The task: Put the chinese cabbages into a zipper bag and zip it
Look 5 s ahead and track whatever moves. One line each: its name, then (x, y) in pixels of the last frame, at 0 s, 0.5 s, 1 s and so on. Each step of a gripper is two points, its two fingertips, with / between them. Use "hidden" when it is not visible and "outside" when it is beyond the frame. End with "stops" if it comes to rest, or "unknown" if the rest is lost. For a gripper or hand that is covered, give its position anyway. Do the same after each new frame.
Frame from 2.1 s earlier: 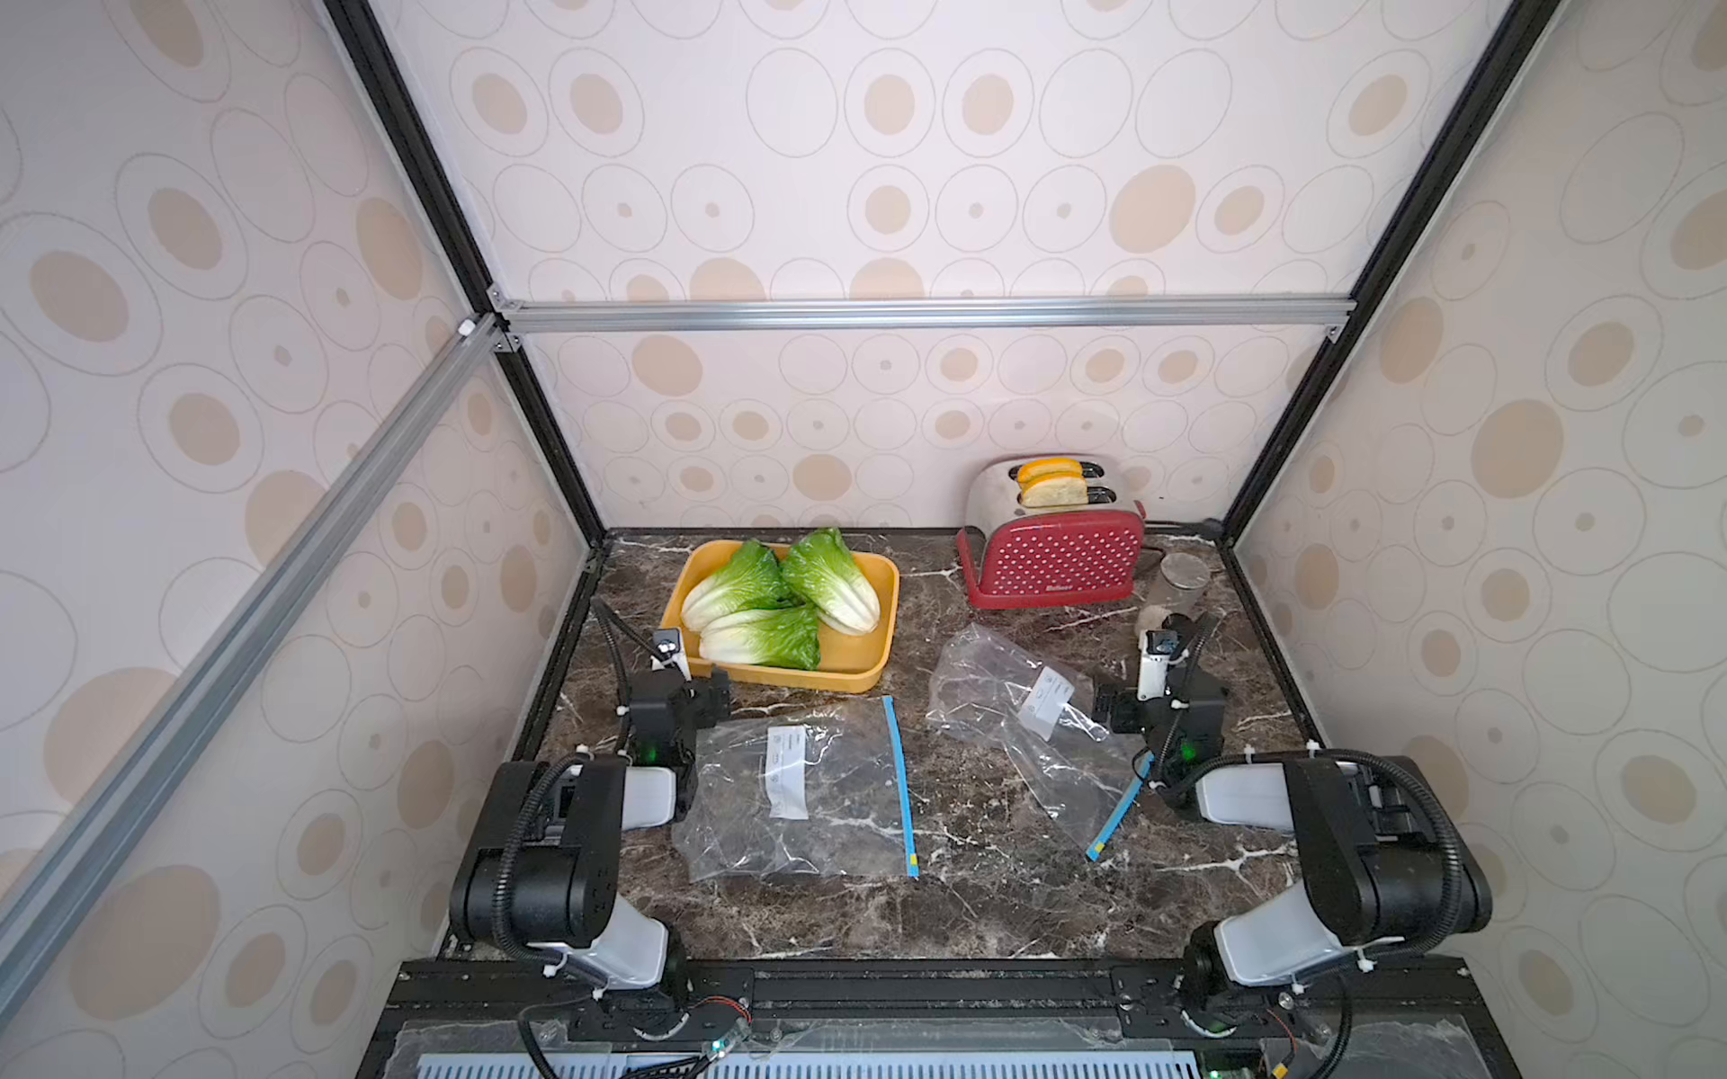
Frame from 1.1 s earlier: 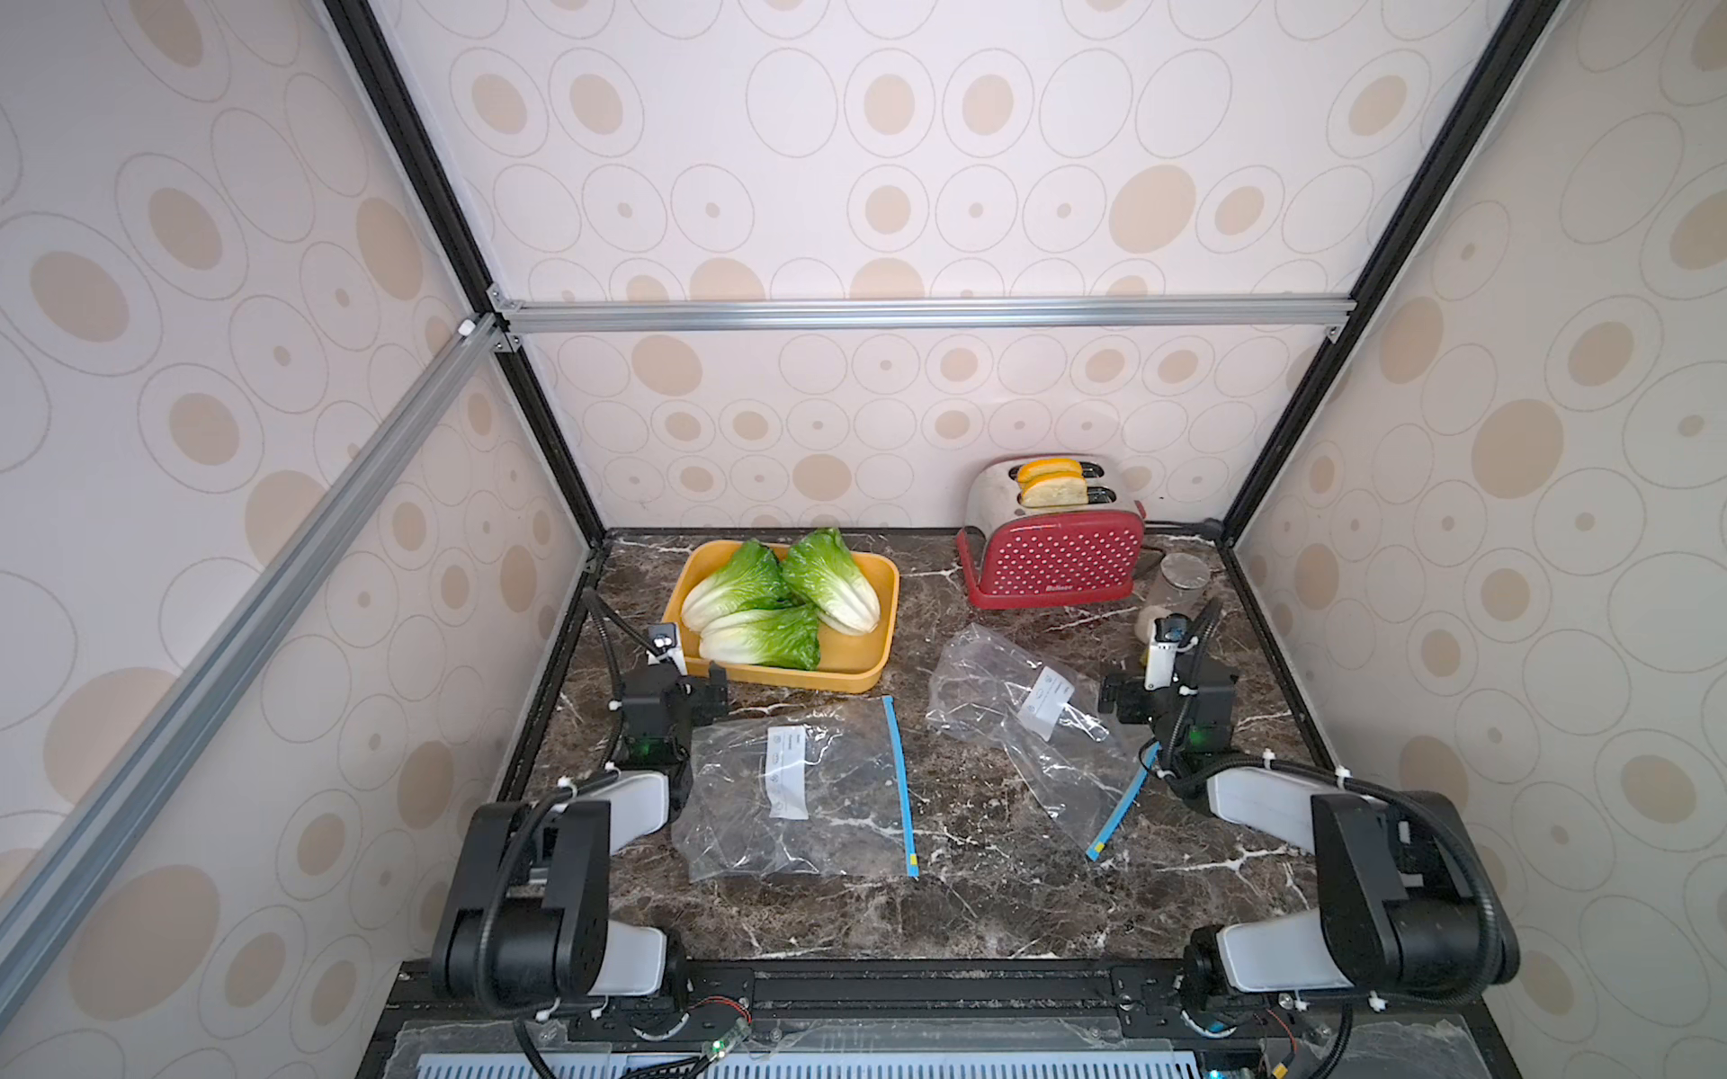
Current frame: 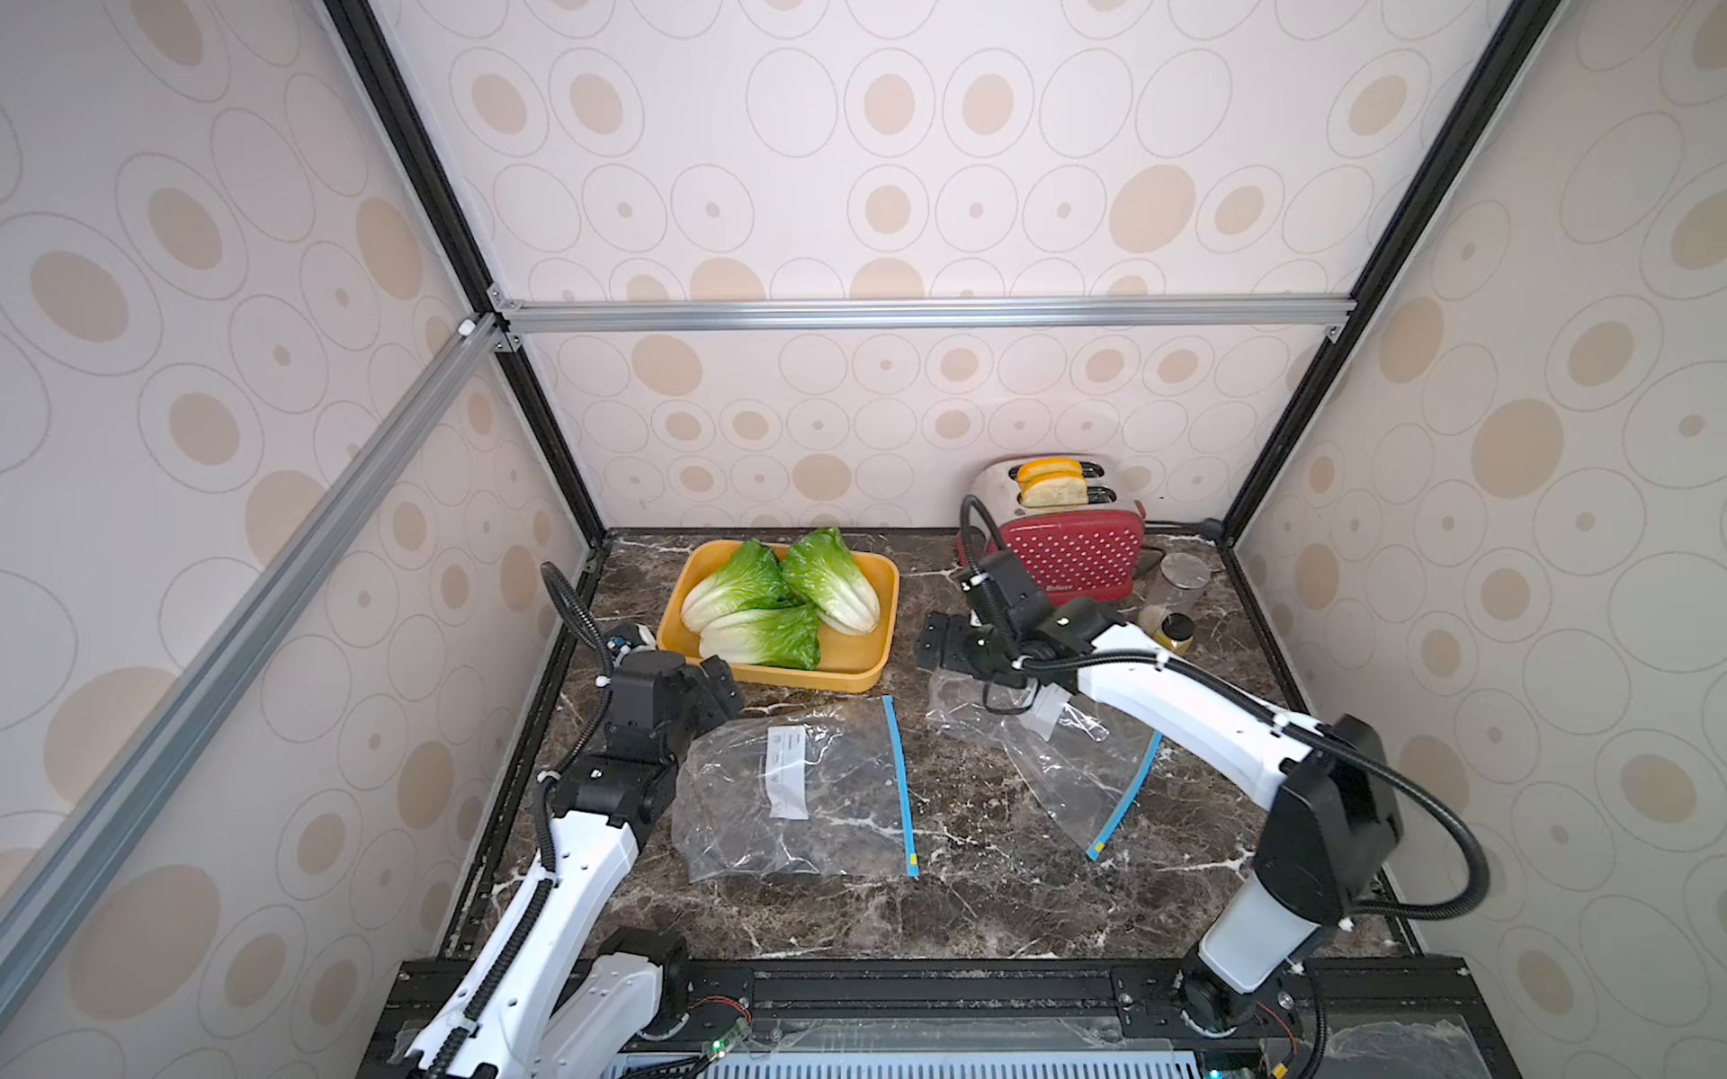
yellow tray: (780, 615) (777, 615) (784, 613) (826, 618) stops
chinese cabbage: (764, 637) (764, 637) (771, 637) (818, 642) stops
chinese cabbage: (831, 580) (831, 580) (836, 578) (874, 580) stops
chinese cabbage: (734, 585) (734, 585) (741, 585) (777, 596) stops
robot's left gripper: (659, 702)/(723, 667) (676, 719)/(739, 686) (684, 726)/(750, 696) (672, 750)/(741, 719) (675, 773)/(743, 742) (689, 780)/(754, 751) (691, 794)/(756, 766) (702, 776)/(766, 746) (730, 728)/(792, 700) (796, 713)/(849, 695) (843, 706)/(883, 695)
robot's right gripper: (918, 646)/(982, 662) (863, 645)/(915, 655) (887, 643)/(926, 647) (930, 628)/(977, 634) (899, 740)/(955, 742) (873, 790)/(926, 796) (868, 782)/(897, 786) (879, 760)/(880, 760) stops

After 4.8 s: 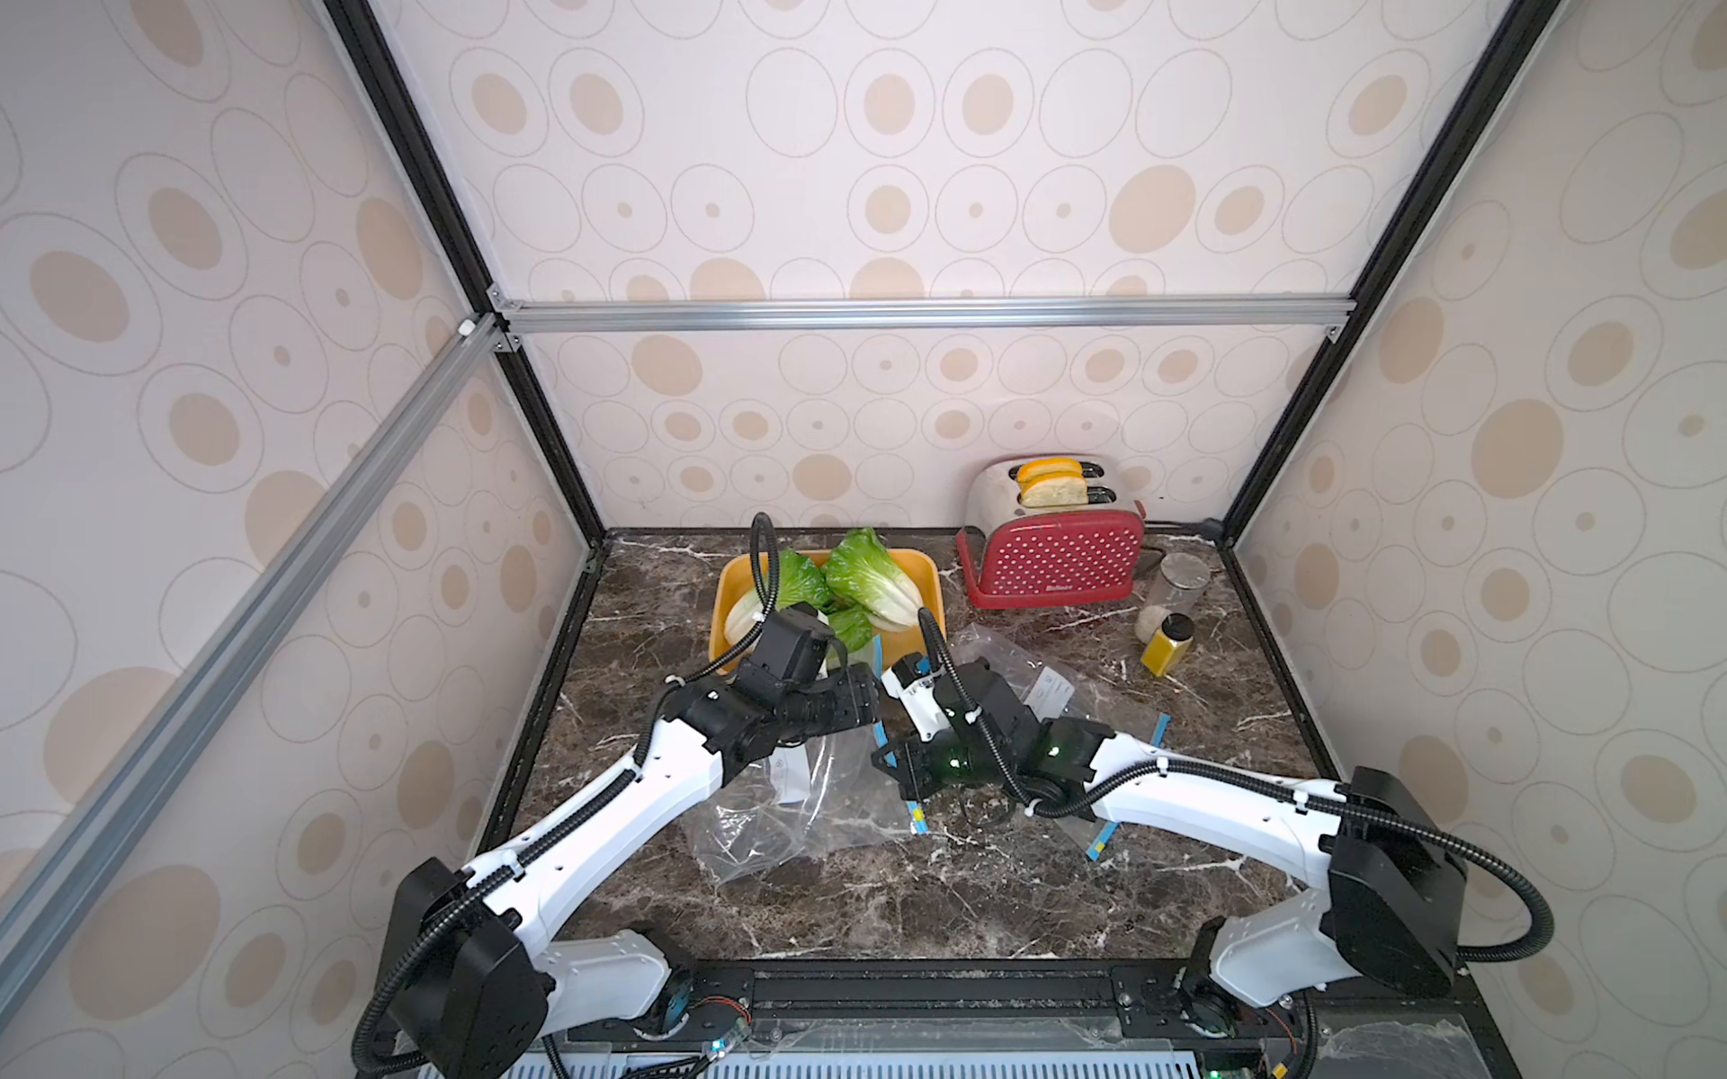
robot's left gripper: (834, 706)/(883, 692) (851, 700)/(875, 693) (859, 699)/(867, 696) (861, 695)/(862, 694) (864, 698)/(865, 698) (881, 701)/(882, 701) (883, 703)/(884, 703) (884, 702)/(885, 702) (858, 692)/(858, 693) (839, 710)/(867, 712) (848, 724)/(869, 726)
robot's right gripper: (873, 760)/(875, 759) (873, 756)/(874, 755) (875, 754)/(876, 754) (872, 754)/(879, 752) (903, 697)/(930, 695) (884, 689)/(914, 695) (883, 674)/(913, 682) (891, 677)/(909, 681) (902, 698)/(903, 698) stops

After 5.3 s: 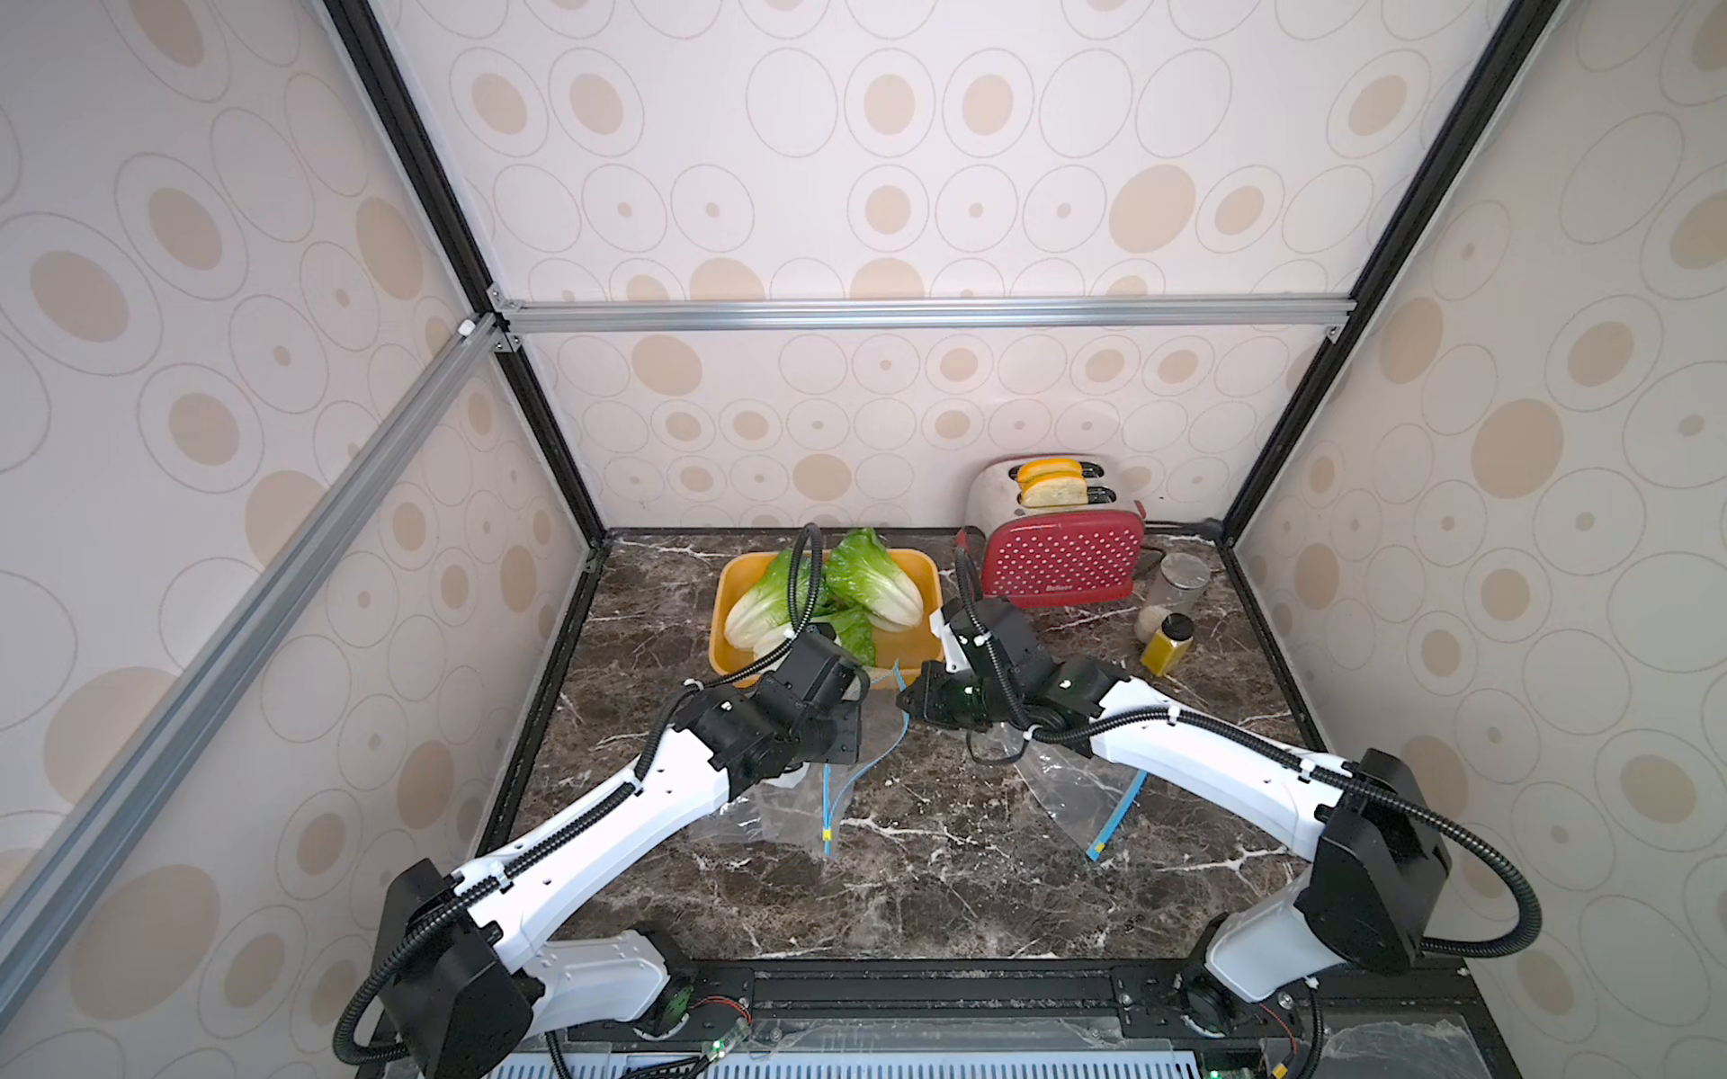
chinese cabbage: (818, 642) (818, 642) (818, 642) (818, 642) (818, 642) (818, 642) (817, 642) (815, 642) (831, 637) (867, 625) (875, 640)
clear zipper bag with blue zip: (791, 758) (776, 743) (770, 739) (759, 738) (709, 751) (693, 751) (687, 749) (690, 746) (688, 742) (695, 739) (708, 739)
robot's left gripper: (840, 727)/(842, 727) (831, 704)/(832, 704) (812, 685)/(813, 685) (779, 688)/(780, 688) (745, 705)/(746, 705) (718, 697)/(719, 697) (722, 692)/(723, 692) (726, 689)/(727, 689) (723, 687)/(724, 687) (727, 689)/(729, 689) (759, 691)/(760, 691)
robot's right gripper: (899, 701)/(900, 702) (867, 703)/(899, 708) (854, 722)/(893, 725) (857, 733)/(899, 734) (871, 638)/(918, 641) (831, 648)/(876, 651) (821, 643)/(853, 645) (826, 643)/(833, 643) (831, 629)/(832, 630) (851, 594)/(852, 594) (905, 602)/(906, 602)

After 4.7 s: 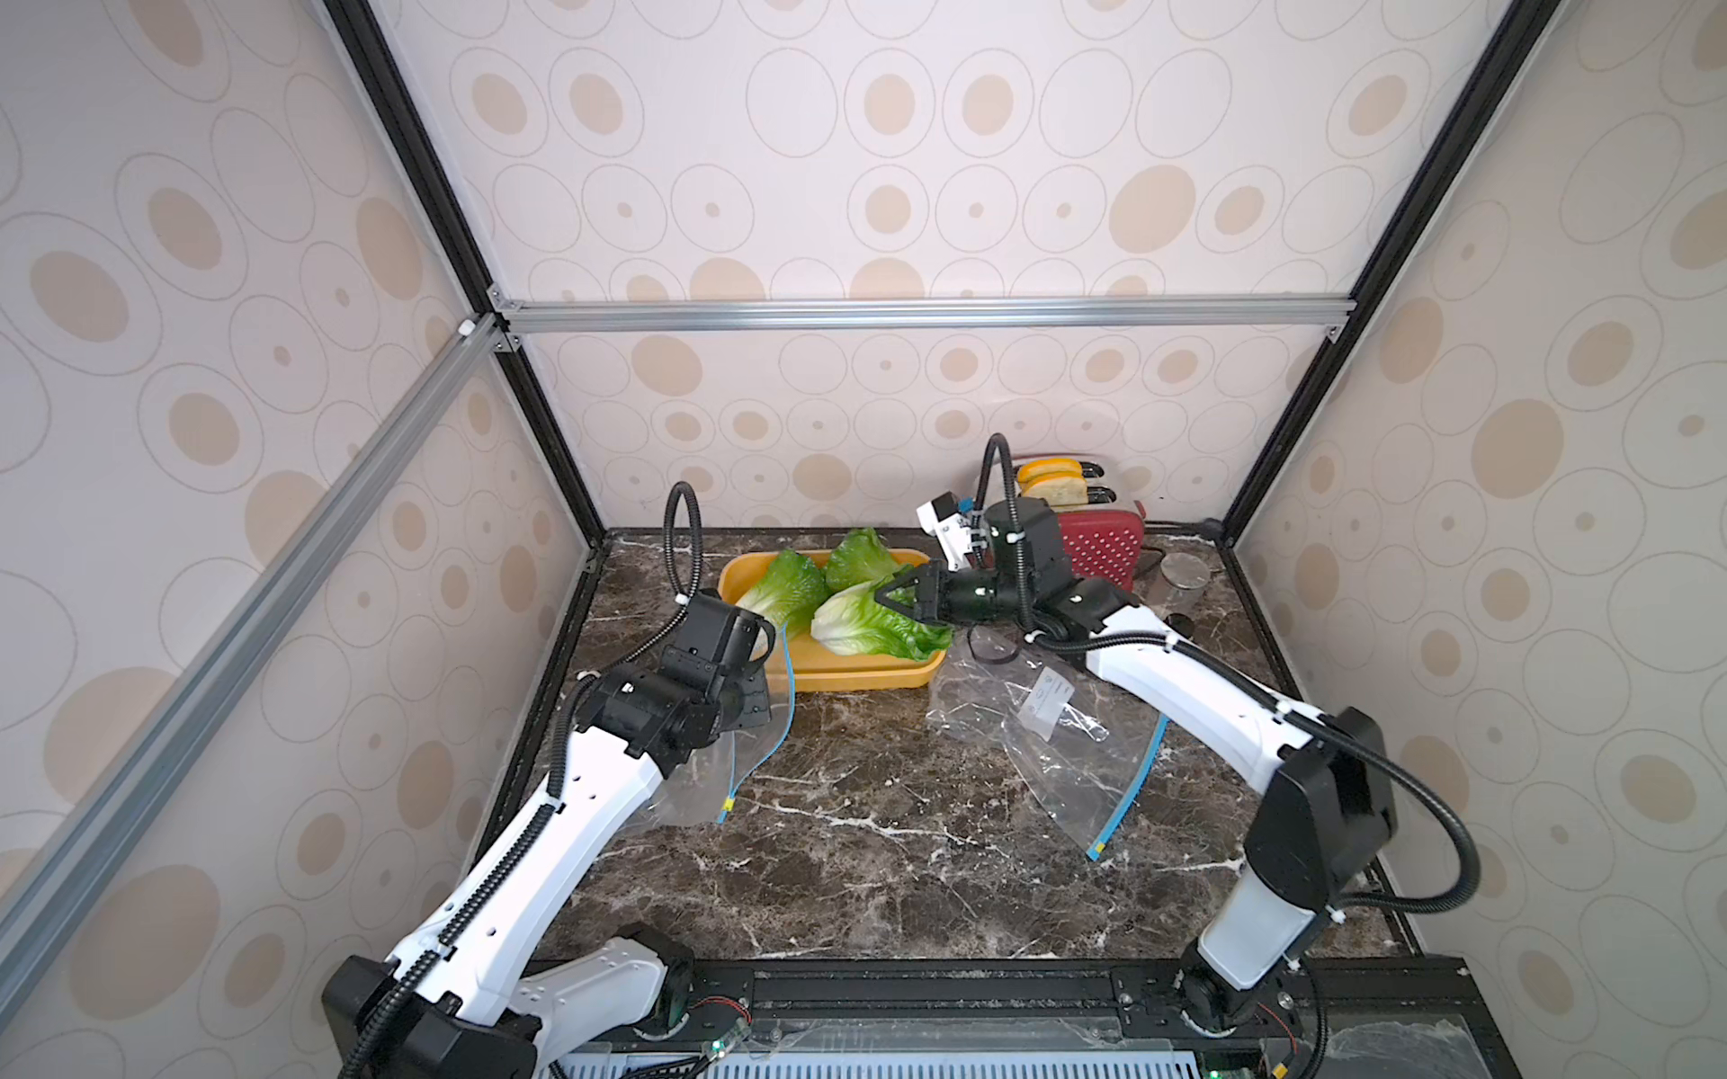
chinese cabbage: (880, 620) (871, 652) (865, 674) (863, 680) (858, 686) (846, 692) (835, 695) (831, 694) (837, 684) (825, 678) (821, 679)
clear zipper bag with blue zip: (699, 739) (714, 739) (729, 737) (742, 731) (751, 726) (742, 729) (736, 724) (741, 712) (749, 706) (760, 690) (759, 690)
robot's left gripper: (737, 693)/(738, 692) (772, 693)/(773, 693) (779, 686)/(780, 686) (798, 670)/(800, 670) (808, 667)/(808, 667) (829, 647)/(830, 646) (802, 638)/(803, 638) (798, 634)/(798, 633) (811, 626)/(812, 625) stops
robot's right gripper: (875, 596)/(876, 596) (893, 614)/(894, 615) (862, 667)/(863, 667) (845, 669)/(845, 670) (840, 668)/(840, 669) (825, 678)/(829, 680) (842, 657)/(862, 660) (936, 676)/(966, 684) (874, 690)/(900, 701) (856, 681)/(870, 687) (852, 680)/(855, 681)

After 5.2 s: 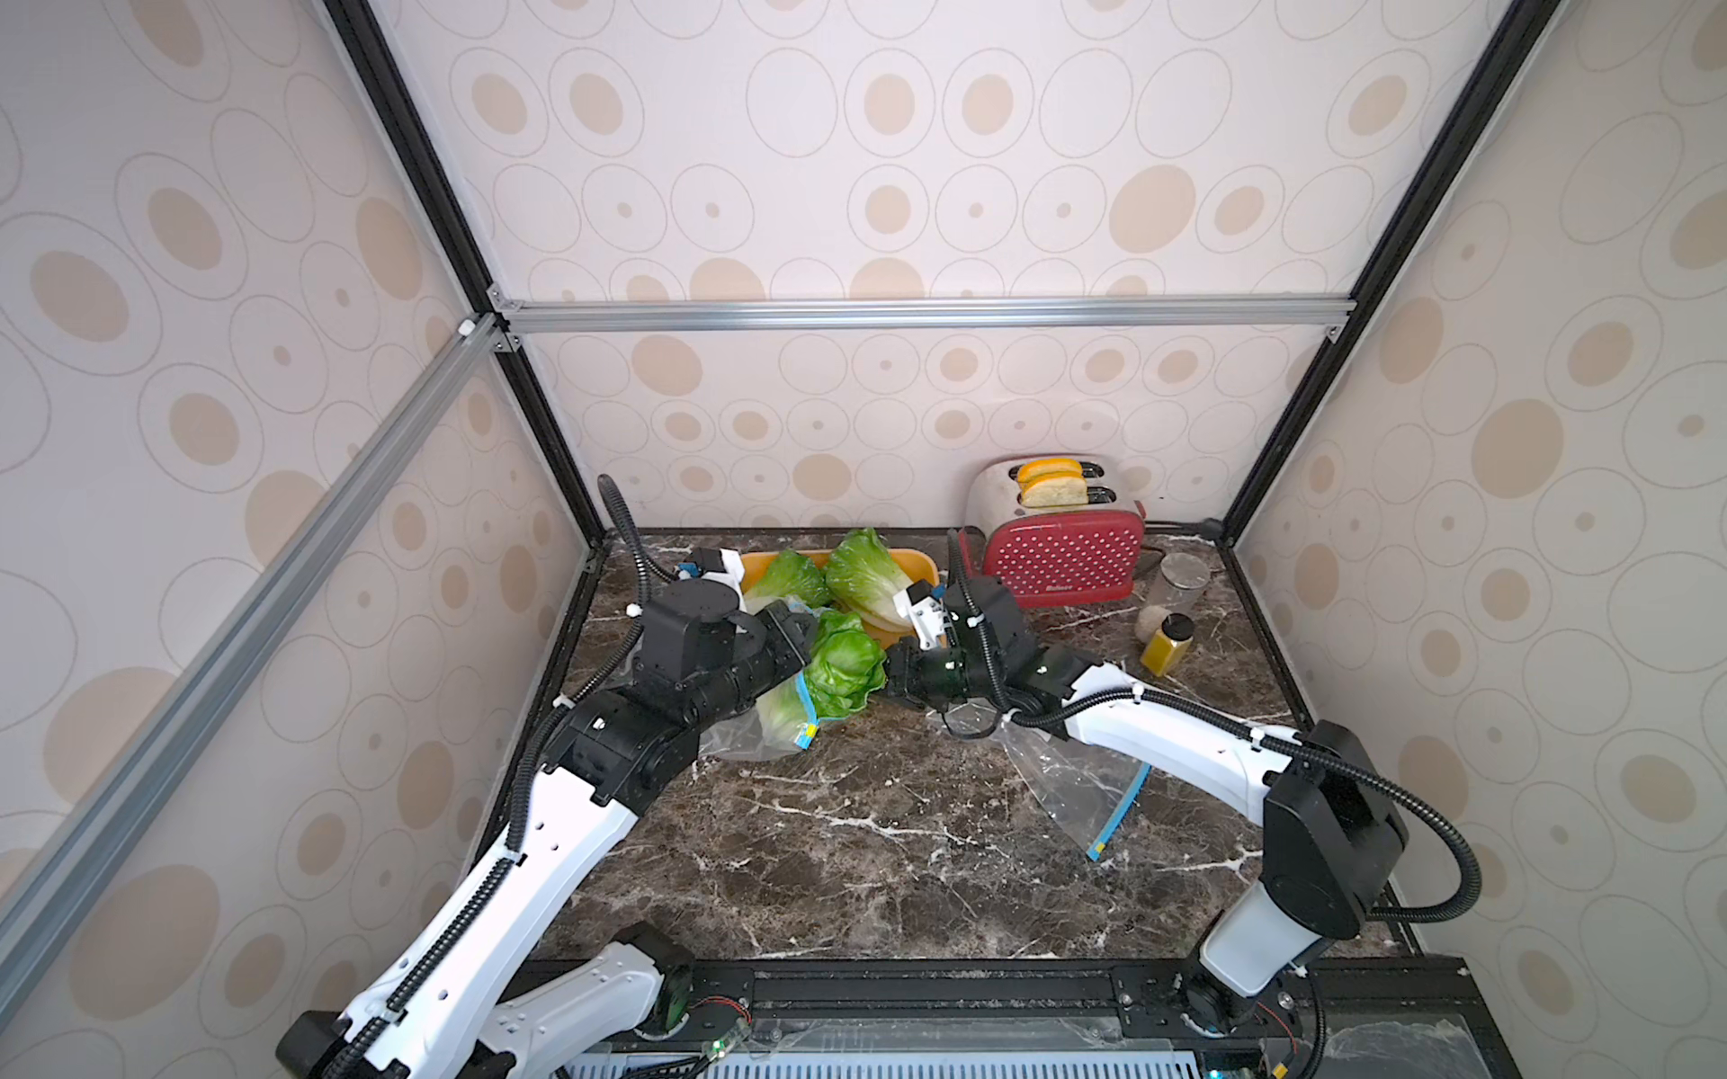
chinese cabbage: (820, 680) (852, 693) (864, 708) (801, 726) (738, 744) (689, 758) (696, 757) stops
clear zipper bag with blue zip: (758, 691) (818, 683) (856, 680) (805, 694) (753, 709) (714, 720) (722, 721) (730, 722) stops
robot's left gripper: (814, 622)/(814, 622) (812, 626)/(813, 626) (797, 633)/(797, 632) (760, 627)/(761, 627) (683, 638)/(684, 637) (712, 679)/(713, 679) (744, 664)/(745, 664) (772, 655)/(773, 655) stops
robot's right gripper: (850, 681)/(856, 684) (864, 686)/(865, 687) (921, 632)/(922, 633) (862, 661)/(864, 661) (780, 689)/(781, 689) (801, 695)/(808, 695) (861, 626)/(908, 617) (867, 622)/(918, 603) (861, 601)/(912, 579) stops

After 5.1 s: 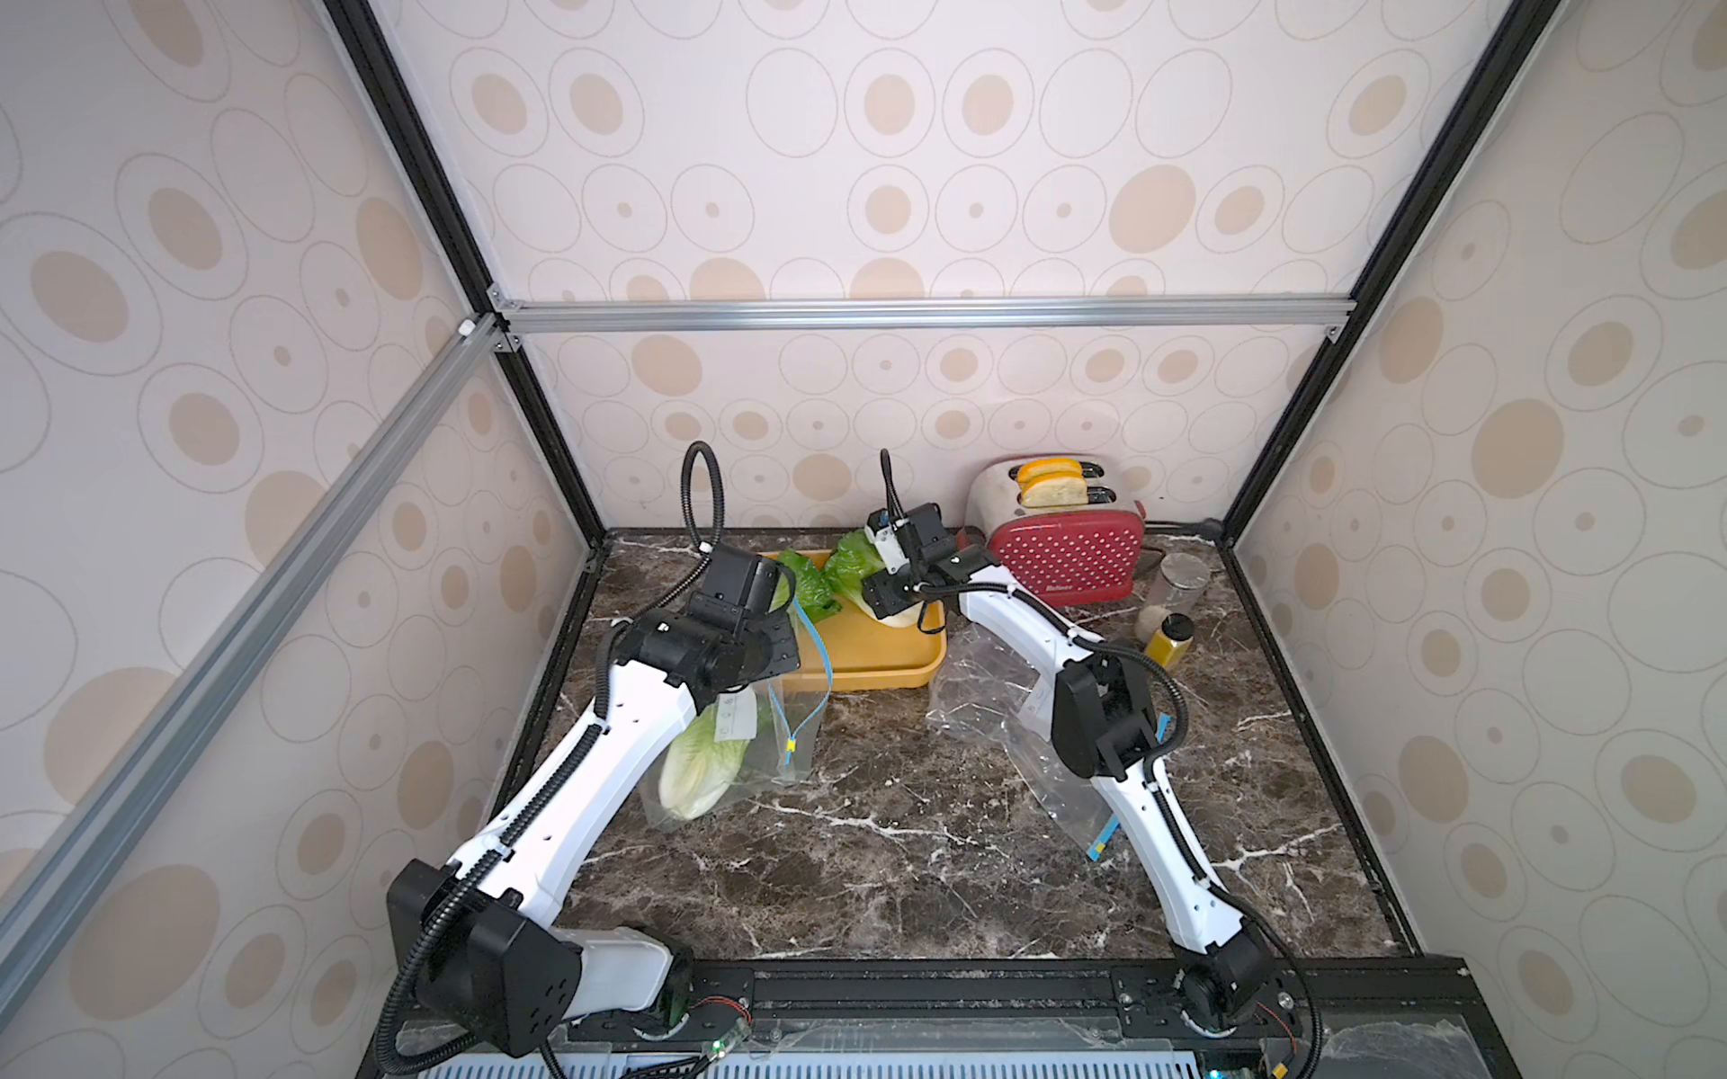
chinese cabbage: (707, 755) (707, 755) (707, 755) (707, 755) (710, 755) (711, 754) (713, 752) (721, 750) (742, 748) (766, 749) (804, 742)
chinese cabbage: (874, 580) (882, 604) (888, 610) (888, 610) (885, 610) (887, 602) (891, 590) (906, 560) (894, 542) (833, 575) (826, 590)
clear zipper bag with blue zip: (737, 723) (737, 723) (737, 723) (739, 720) (742, 720) (742, 719) (743, 717) (750, 710) (766, 701) (787, 712) (808, 710)
robot's left gripper: (769, 648)/(770, 648) (774, 645)/(775, 645) (775, 643)/(776, 642) (776, 640)/(778, 639) (781, 638)/(782, 637) (781, 638)/(782, 637) (781, 637)/(782, 637) (787, 631)/(788, 630) (789, 618)/(791, 617) stops
robot's right gripper: (861, 597)/(898, 579) (868, 594)/(905, 582) (869, 590)/(921, 581) (863, 614)/(918, 604) (866, 613)/(908, 606) (867, 609)/(903, 606) (873, 592)/(905, 593) (896, 554)/(925, 563) (894, 530)/(917, 543) (835, 565)/(858, 575) (818, 587)/(850, 589)

